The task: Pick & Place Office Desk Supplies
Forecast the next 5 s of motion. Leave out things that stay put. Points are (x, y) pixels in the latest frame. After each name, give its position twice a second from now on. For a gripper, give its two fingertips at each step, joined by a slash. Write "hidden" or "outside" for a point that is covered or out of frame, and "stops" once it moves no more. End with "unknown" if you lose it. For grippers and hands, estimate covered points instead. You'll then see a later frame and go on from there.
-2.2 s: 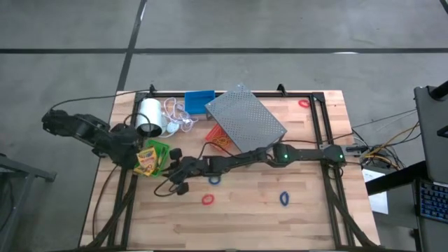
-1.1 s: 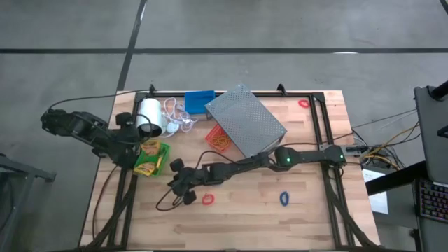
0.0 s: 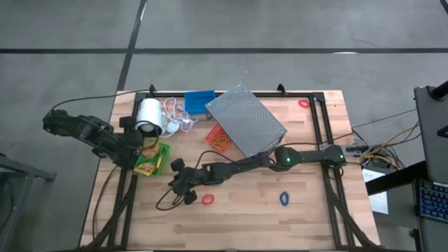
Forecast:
yellow snack packet: (149, 151) (150, 155) (151, 159) (150, 161) (150, 162) (150, 163) (151, 161) (152, 151) stops
robot's left gripper: (143, 142)/(143, 143) (144, 145)/(144, 145) (147, 149)/(147, 149) (148, 148)/(148, 148) (146, 152)/(146, 152) (147, 153)/(147, 153) (148, 151)/(147, 152) (148, 147)/(148, 151) (148, 147)/(148, 150) (153, 150)/(153, 154) (164, 150)/(164, 153)
robot's right gripper: (168, 184)/(168, 184) (168, 184)/(168, 184) (172, 180)/(172, 180) (184, 174)/(184, 174) (185, 175)/(185, 175) (185, 175)/(185, 175) (185, 175)/(185, 175) (185, 175)/(185, 175) (185, 175)/(185, 175) (185, 174)/(185, 174) (189, 169)/(189, 169)

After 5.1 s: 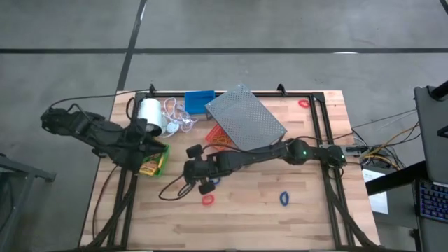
robot's left gripper: (166, 147)/(166, 150) (173, 136)/(174, 140) (173, 138)/(174, 142) (173, 135)/(174, 139) (170, 143)/(170, 147) (162, 139)/(161, 143) (157, 138)/(157, 142) stops
robot's right gripper: (191, 170)/(191, 170) (197, 175)/(197, 175) (216, 172)/(216, 172) (228, 181)/(228, 181) (246, 180)/(246, 180) (249, 180)/(249, 180) (252, 178)/(252, 178) stops

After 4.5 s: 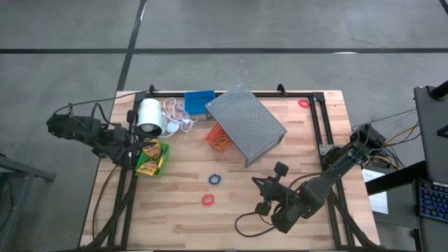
robot's right gripper: (252, 178)/(252, 178) (252, 178)/(252, 178) (252, 178)/(252, 178) (252, 178)/(252, 178) (248, 180)/(248, 180) (228, 190)/(228, 190) (214, 197)/(214, 196) (209, 204)/(208, 199) (208, 209)/(206, 204) (209, 208)/(207, 203) (211, 206)/(209, 201)

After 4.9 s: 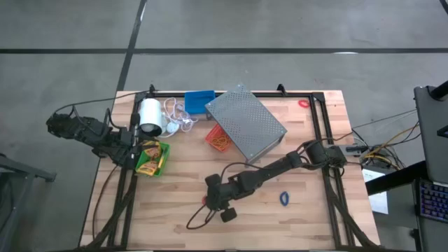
red hair tie: (208, 200) (208, 199) (208, 199) (207, 197) (204, 164) (201, 135) (199, 118) (197, 101) (196, 85) (200, 84) (204, 88)
robot's right gripper: (210, 206)/(208, 201) (211, 207)/(209, 202) (210, 204)/(210, 203) (209, 202)/(209, 202) (205, 186)/(205, 186) (204, 134)/(204, 134) (208, 112)/(208, 112) (202, 107)/(202, 107) (196, 88)/(196, 88) (202, 89)/(202, 89) (204, 93)/(204, 93)

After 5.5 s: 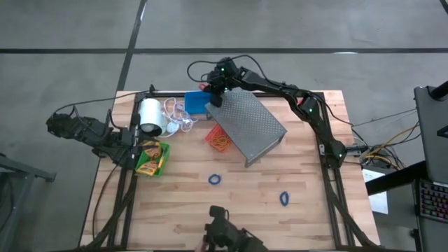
red hair tie: (204, 87) (202, 94) (209, 119) (209, 124) (210, 128) (210, 132) stops
robot's left gripper: (160, 141)/(160, 146) (160, 141)/(160, 146) (160, 142)/(160, 146) (160, 142)/(160, 146) (158, 134)/(157, 138) (160, 134)/(159, 138) (170, 123)/(171, 126) (186, 123)/(187, 126) (196, 131)/(195, 135) (199, 134)/(199, 138) (206, 128)/(205, 132)
robot's right gripper: (203, 90)/(203, 90) (203, 97)/(203, 97) (213, 121)/(213, 121) (215, 135)/(215, 135) stops

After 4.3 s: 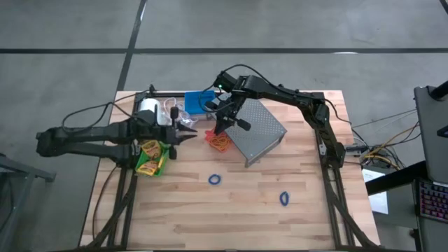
robot's left gripper: (197, 132)/(197, 136) (203, 127)/(203, 130) (208, 130)/(208, 133) (208, 128)/(208, 132) (208, 129)/(208, 134) (208, 129)/(208, 134) (207, 131)/(207, 136) (207, 131)/(207, 136) (208, 128)/(207, 137) stops

